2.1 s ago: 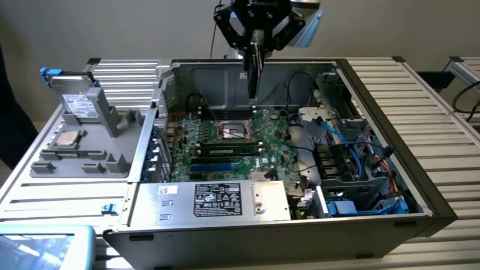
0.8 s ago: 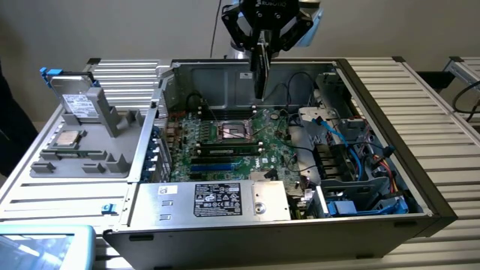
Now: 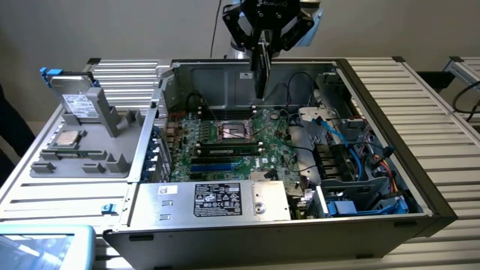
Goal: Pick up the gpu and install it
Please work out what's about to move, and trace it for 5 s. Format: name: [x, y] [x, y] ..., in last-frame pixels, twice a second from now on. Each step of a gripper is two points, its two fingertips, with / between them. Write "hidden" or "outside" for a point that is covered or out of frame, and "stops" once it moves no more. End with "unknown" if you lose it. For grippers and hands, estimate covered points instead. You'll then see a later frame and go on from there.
graphics card: [261, 70] [261, 69] [260, 68] [260, 68] [259, 67] [258, 66] [257, 65] [256, 65] stops
gripper: [264, 67]/[253, 66] [263, 65]/[252, 65] [262, 64]/[251, 65] [260, 64]/[249, 65] [258, 63]/[248, 65] [257, 63]/[247, 65] [255, 64]/[246, 66] [254, 64]/[245, 67] stops

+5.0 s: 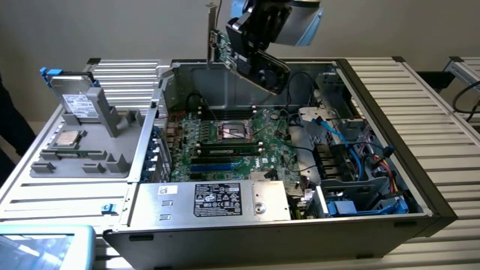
graphics card: [252, 64] [251, 64] [250, 64] [249, 65] [249, 65] [250, 66] [251, 67] [252, 69] [253, 71] stops
gripper: [252, 66]/[245, 70] [251, 67]/[245, 71] [251, 67]/[246, 72] [251, 68]/[246, 74] [251, 69]/[248, 75] [252, 70]/[250, 76] [254, 70]/[252, 77] [255, 72]/[254, 78] [256, 74]/[256, 80] stops

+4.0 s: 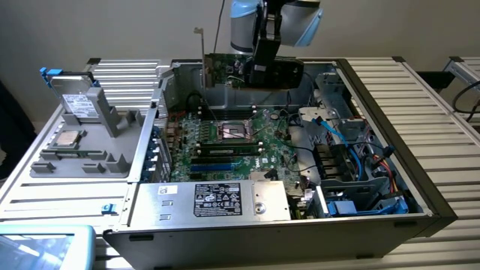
graphics card: [253, 71] [252, 73] [251, 74] [250, 75] [247, 77] [242, 78] [237, 79] [233, 80] [229, 82] [225, 84] [223, 86]
gripper: [256, 74]/[256, 80] [256, 75]/[256, 81] [257, 75]/[257, 81] [256, 77]/[256, 83] [251, 78]/[251, 85] [247, 80]/[247, 86] [242, 82]/[242, 88] [238, 82]/[238, 89] [234, 84]/[234, 90] [230, 86]/[230, 92] [228, 88]/[228, 94]

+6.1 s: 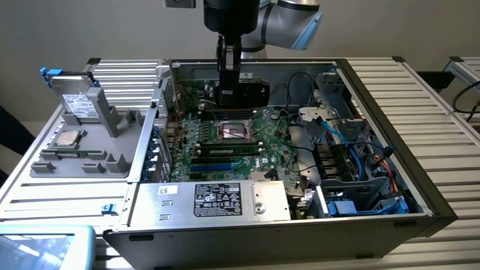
graphics card: [222, 93] [221, 96] [219, 98] [218, 101] [217, 105] [217, 109] [217, 113] [216, 116] [215, 120] [214, 124] [214, 131]
gripper: [227, 96]/[227, 102] [226, 99]/[226, 106] [225, 100]/[225, 107] [223, 102]/[223, 109] [222, 107]/[222, 113] [222, 110]/[222, 117] [222, 114]/[222, 121] [221, 117]/[221, 124] [221, 121]/[220, 128] [219, 124]/[219, 131] [219, 130]/[218, 138]

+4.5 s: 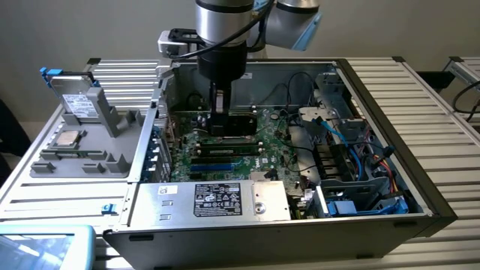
graphics card: [214, 124] [214, 131] [214, 136] [215, 140] [214, 142] [213, 143] [212, 145] [212, 147] [211, 149] stops
gripper: [219, 124]/[219, 131] [219, 130]/[218, 138] [219, 136]/[218, 143] [219, 139]/[219, 147] [219, 141]/[219, 148] [218, 142]/[218, 149] [218, 144]/[217, 152] [217, 146]/[216, 153] [217, 148]/[216, 156] stops

